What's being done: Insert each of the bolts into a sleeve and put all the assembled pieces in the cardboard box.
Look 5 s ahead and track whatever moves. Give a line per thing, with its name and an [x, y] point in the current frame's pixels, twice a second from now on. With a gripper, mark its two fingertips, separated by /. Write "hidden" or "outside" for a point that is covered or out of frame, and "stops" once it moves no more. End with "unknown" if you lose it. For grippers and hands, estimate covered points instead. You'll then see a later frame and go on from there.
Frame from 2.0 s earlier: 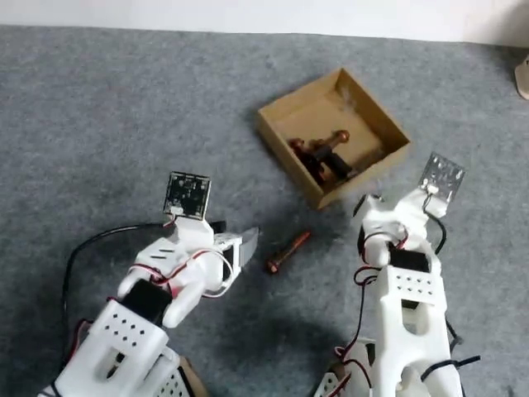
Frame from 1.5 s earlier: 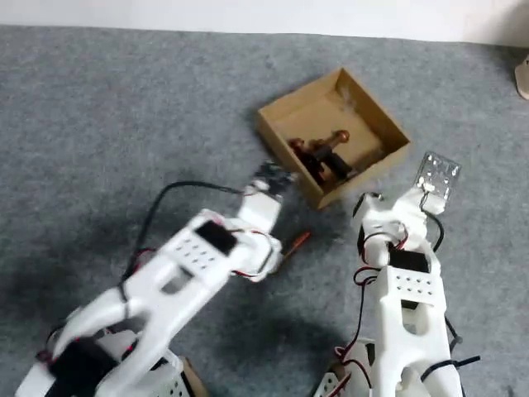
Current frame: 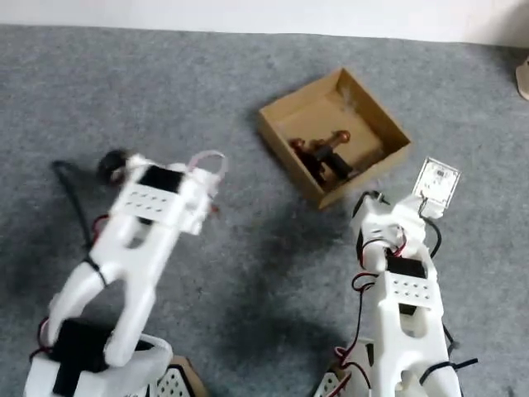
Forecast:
copper bolt: [193, 205] [186, 214] [178, 224] [175, 227] [175, 227] hidden hidden hidden hidden hidden [203, 170]
black sleeve: [377, 198] [377, 198] [377, 198] [376, 198] [376, 198] [376, 198] [376, 198] [376, 198] [367, 201] [332, 211] [297, 225]
left gripper: [185, 211]/[188, 199] [178, 214]/[194, 233] [171, 218]/[200, 266] [167, 219]/[188, 291] [170, 215]/[177, 279] [175, 210]/[178, 254] [181, 206]/[184, 236] [186, 202]/[189, 219] [195, 201]/[201, 210] [201, 186]/[210, 192] [194, 166]/[208, 165]
right gripper: [367, 194]/[379, 195] [367, 194]/[379, 195] [367, 194]/[379, 195] [366, 193]/[378, 195] [365, 193]/[378, 194] [365, 193]/[378, 194] [365, 193]/[378, 194] [365, 193]/[378, 194] [356, 196]/[369, 197] [322, 208]/[335, 206] [288, 222]/[300, 216]

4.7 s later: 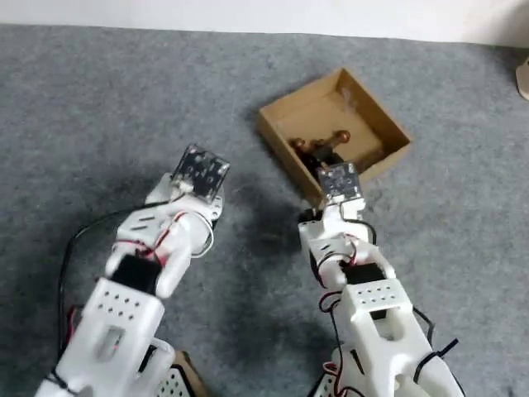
copper bolt: hidden [203, 170] [219, 185] [239, 194] [246, 194] [244, 194] [247, 200] [263, 210] [284, 209] [311, 207] hidden
black sleeve: [312, 216] [287, 231] [280, 212] [275, 219] [267, 226] [267, 223] [265, 220] [270, 219] [287, 215] [313, 213] hidden
left gripper: [202, 175]/[212, 181] [189, 160]/[206, 155] [204, 173]/[221, 168] [225, 180]/[242, 177] [232, 180]/[249, 176] [230, 179]/[247, 176] [233, 185]/[250, 182] [236, 196]/[270, 206] [222, 198]/[286, 226] [221, 206]/[264, 213] [214, 203]/[250, 207]
right gripper: [303, 214]/[316, 211] [278, 227]/[289, 220] [267, 209]/[282, 198] [262, 216]/[277, 205] [255, 222]/[270, 212] [253, 220]/[269, 208] [252, 219]/[270, 203] [257, 217]/[276, 200] [271, 205]/[288, 192] [298, 198]/[317, 184] [311, 153]/[327, 147]

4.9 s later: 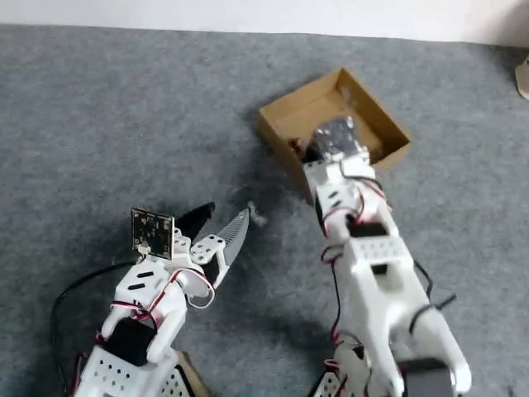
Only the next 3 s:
left gripper: [214, 203]/[250, 207] [214, 203]/[250, 207] [214, 202]/[218, 203] [195, 195]/[201, 197] [146, 230]/[151, 231] [129, 253]/[134, 253] [103, 258]/[108, 258]
right gripper: [309, 151]/[323, 145] [320, 163]/[345, 156] [316, 186]/[335, 175] [330, 222]/[341, 221] [335, 231]/[342, 229] [335, 278]/[341, 277] [335, 278]/[341, 277]

